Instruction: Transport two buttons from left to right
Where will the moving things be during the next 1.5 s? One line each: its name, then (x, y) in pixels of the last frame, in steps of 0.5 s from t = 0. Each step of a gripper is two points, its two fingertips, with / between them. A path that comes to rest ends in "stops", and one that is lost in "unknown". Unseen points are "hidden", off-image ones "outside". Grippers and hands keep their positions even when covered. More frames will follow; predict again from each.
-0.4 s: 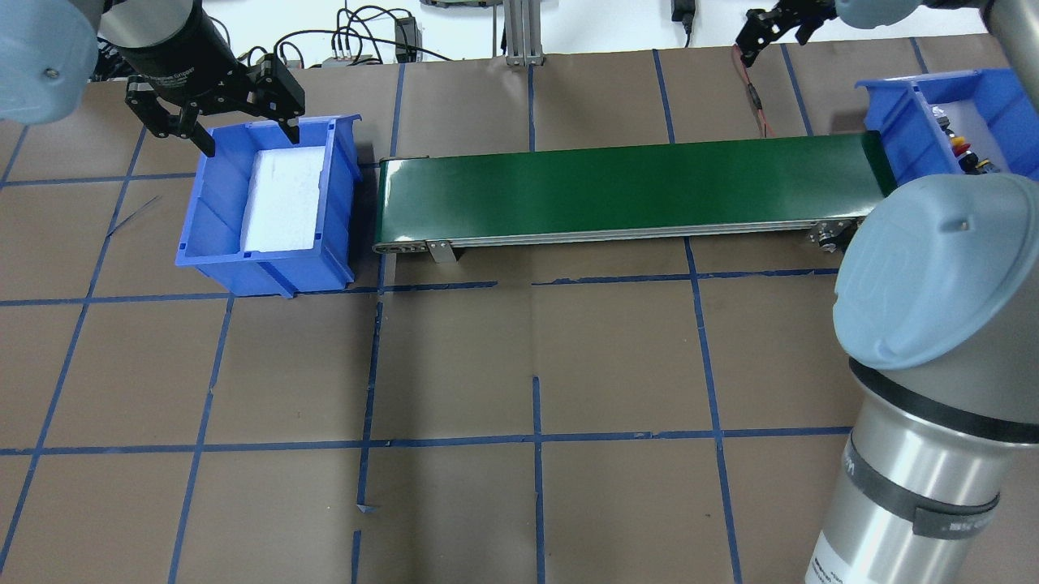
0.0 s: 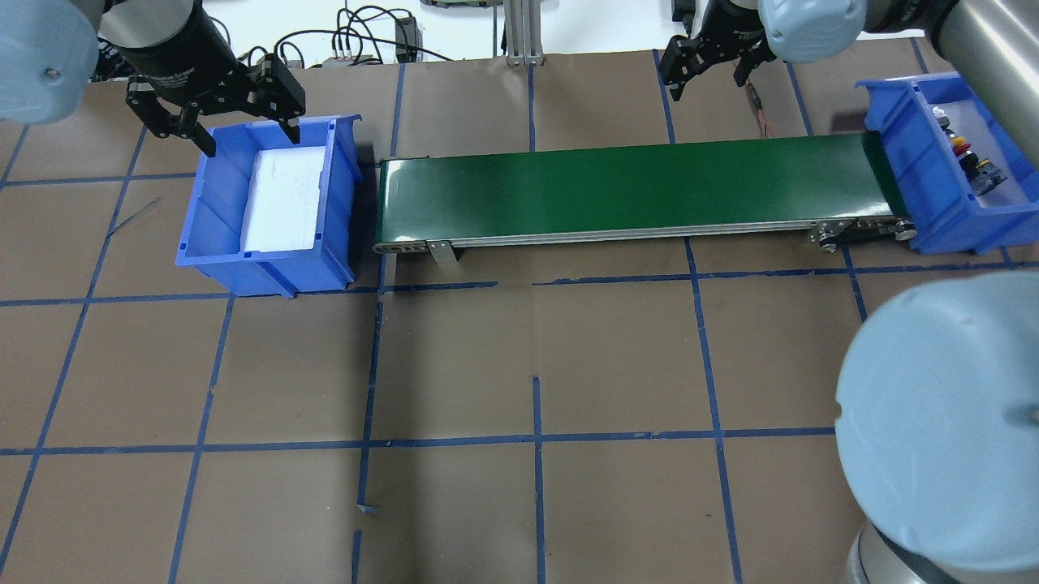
robot's right gripper: (678, 96)/(737, 83) (700, 141)/(771, 129) (726, 194)/(809, 185) (731, 196)/(815, 187)

